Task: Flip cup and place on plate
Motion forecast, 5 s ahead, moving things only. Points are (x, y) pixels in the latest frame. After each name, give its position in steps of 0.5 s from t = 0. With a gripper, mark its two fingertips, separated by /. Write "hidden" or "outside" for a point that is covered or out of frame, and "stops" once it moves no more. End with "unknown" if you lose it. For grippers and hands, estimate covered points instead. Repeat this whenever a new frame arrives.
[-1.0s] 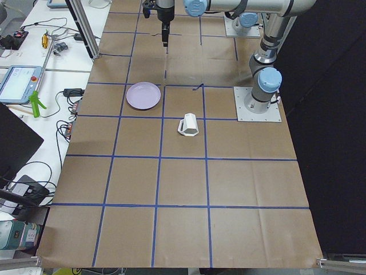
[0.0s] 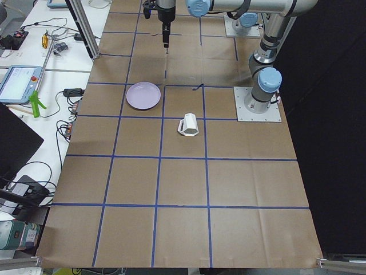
white faceted cup: (189, 125) (189, 125) (189, 125) (189, 125) hidden (189, 125) (189, 125) (188, 124) (184, 120) (175, 111) (167, 103)
black robot gripper: (166, 48)/(166, 44) (178, 71)/(176, 68) (189, 94)/(185, 92) (194, 121)/(187, 119) (194, 132)/(187, 135) (191, 127)/(188, 134) (190, 123)/(189, 131) (189, 122)/(189, 127) (185, 118)/(185, 121) (174, 111)/(175, 111) (164, 103)/(166, 102)

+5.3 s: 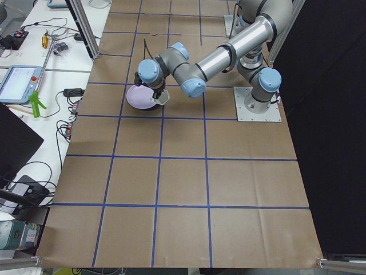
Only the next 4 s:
white faceted cup: (161, 97) (152, 90) (148, 89) stops
black robot gripper: (157, 97)/(159, 95) (151, 87)/(152, 86) (147, 84)/(149, 83) (145, 86)/(149, 85) (143, 84)/(149, 86) (149, 72)/(152, 72) (155, 58)/(155, 56) (161, 46)/(159, 41) (165, 44)/(164, 39)

